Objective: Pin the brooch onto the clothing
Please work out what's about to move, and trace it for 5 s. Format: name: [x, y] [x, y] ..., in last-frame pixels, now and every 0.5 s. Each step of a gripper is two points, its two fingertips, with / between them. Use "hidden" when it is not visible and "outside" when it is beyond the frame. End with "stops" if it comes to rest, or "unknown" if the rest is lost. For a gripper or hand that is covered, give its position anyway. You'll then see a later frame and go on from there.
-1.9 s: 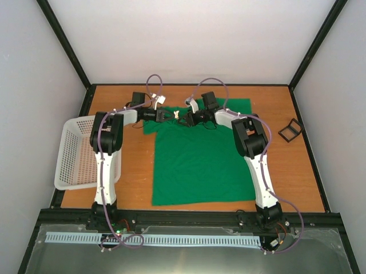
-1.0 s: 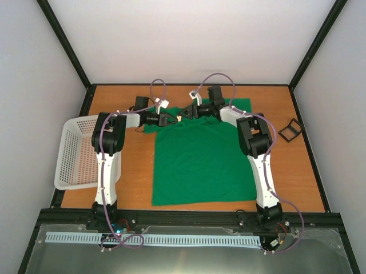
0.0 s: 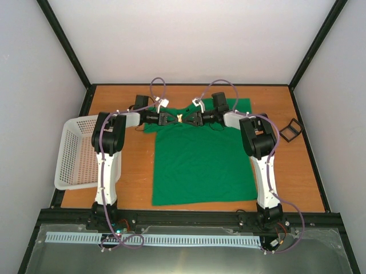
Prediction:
robot's right gripper: [182, 122]/[184, 120] [184, 124]/[187, 119] [181, 132]/[185, 126] [183, 130]/[187, 126] [182, 126]/[186, 124] [181, 124]/[184, 121] [180, 126]/[184, 123] [179, 124]/[182, 123] [177, 123]/[180, 121] [182, 120]/[187, 117] [183, 125]/[186, 123]

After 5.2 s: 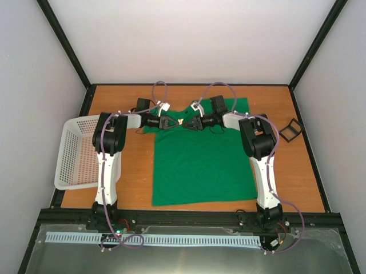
robot's right gripper: [183, 126]/[185, 125] [182, 127]/[183, 126] [181, 127]/[182, 126] [180, 125]/[181, 125] [178, 125]/[179, 125] [178, 123]/[178, 123] [180, 123]/[181, 124] [185, 121]/[187, 122] [189, 122]/[193, 122] [187, 125]/[191, 121] [184, 135]/[187, 130]

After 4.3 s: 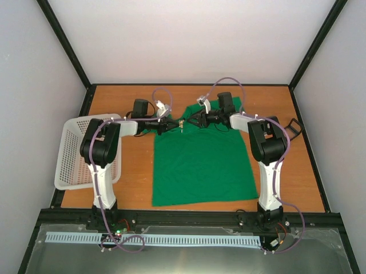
small metal brooch: [181, 124] [181, 124] [181, 124] [180, 124] [179, 123] [178, 122] [177, 121] [176, 120] stops
robot's right gripper: [187, 121]/[190, 117] [186, 134]/[188, 128] [182, 135]/[185, 132] [179, 131]/[182, 129] [178, 131]/[180, 130] [177, 127]/[179, 128] [177, 126]/[178, 128] [177, 124]/[180, 126] [176, 123]/[179, 125] stops

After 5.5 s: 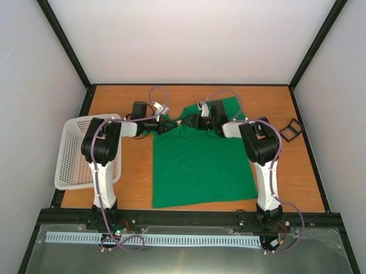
robot's right gripper: [182, 121]/[189, 123] [186, 125]/[192, 124] [182, 130]/[184, 130] [183, 135]/[185, 134] [179, 131]/[181, 131] [179, 129]/[181, 129] [178, 129]/[179, 129] [177, 127]/[179, 128] [176, 123]/[179, 125] [178, 122]/[182, 124] [187, 122]/[192, 124]

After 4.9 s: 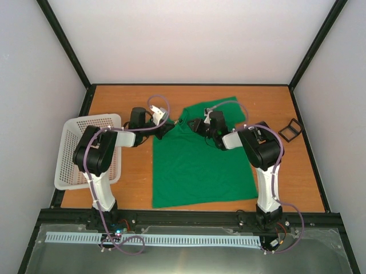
small metal brooch: [177, 122] [175, 122] hidden hidden [178, 135] [178, 135] [180, 132] [187, 124] [188, 122] [188, 121] [185, 115]
green T-shirt: [200, 154] [200, 154] [200, 154] [200, 154] [200, 154] [200, 154] [201, 153] [206, 149] [206, 148] stops
robot's left gripper: [174, 126]/[174, 126] [172, 125]/[172, 125] [178, 127]/[178, 127] [177, 133]/[180, 143] [159, 109]/[170, 114] [147, 112]/[161, 114] [148, 113]/[159, 115] [142, 106]/[142, 106] [160, 102]/[172, 106] [173, 111]/[182, 115] [172, 103]/[173, 104]
robot's right gripper: [187, 123]/[191, 125] [191, 114]/[199, 115] [208, 112]/[218, 113] [220, 109]/[229, 109] [220, 102]/[230, 100] [217, 107]/[228, 104] [228, 107]/[233, 106] [249, 103]/[250, 103] [227, 98]/[238, 96] [218, 104]/[230, 102] [221, 111]/[232, 110]

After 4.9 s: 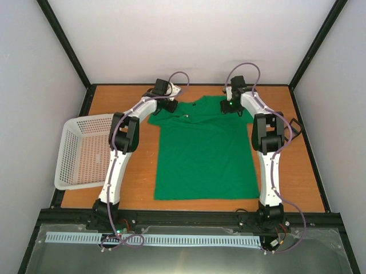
small metal brooch: [186, 116] [178, 107] [178, 107] [178, 109] [181, 112] [182, 115] [182, 115] [179, 113] [176, 112] stops
green T-shirt: [206, 146] [200, 143] [200, 143] [200, 143] [201, 145] [201, 146] [201, 145] [200, 144] stops
robot's left gripper: [173, 105]/[174, 106] [150, 95]/[160, 98] [171, 109]/[178, 111] [163, 132]/[170, 134] [161, 131]/[171, 131] [157, 115]/[166, 115] [151, 123]/[160, 122] [146, 120]/[155, 118] [148, 112]/[158, 110] [126, 72]/[146, 74] [64, 65]/[94, 69]
robot's right gripper: [221, 112]/[232, 110] [220, 107]/[231, 106] [215, 108]/[221, 108] [226, 114]/[231, 113] [228, 114]/[235, 114] [185, 100]/[192, 102] [195, 106]/[200, 107] [202, 99]/[209, 100] [210, 95]/[222, 95] [227, 87]/[250, 86] [282, 93]/[311, 97]

